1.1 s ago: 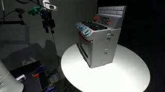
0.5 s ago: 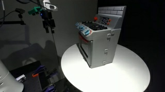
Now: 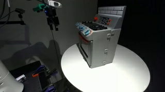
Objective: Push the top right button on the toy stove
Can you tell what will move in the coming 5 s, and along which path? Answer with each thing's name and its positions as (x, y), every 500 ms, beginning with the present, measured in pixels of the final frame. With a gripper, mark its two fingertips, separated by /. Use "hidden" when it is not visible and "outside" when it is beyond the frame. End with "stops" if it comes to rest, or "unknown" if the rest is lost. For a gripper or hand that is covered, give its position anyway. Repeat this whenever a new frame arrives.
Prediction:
gripper: (57, 31)/(52, 30) (65, 26)/(61, 25) (77, 21)/(73, 20) (87, 21)/(83, 19) (92, 21)/(89, 20) (92, 21)/(88, 20) (96, 21)/(93, 19) (103, 21)/(101, 20) (110, 22)/(108, 21) (112, 21)/(109, 20) (113, 22)/(110, 21)

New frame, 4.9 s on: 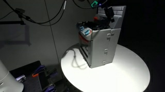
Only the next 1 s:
gripper: (113, 22)/(110, 20) (113, 22)/(110, 20) (108, 19)/(105, 18)

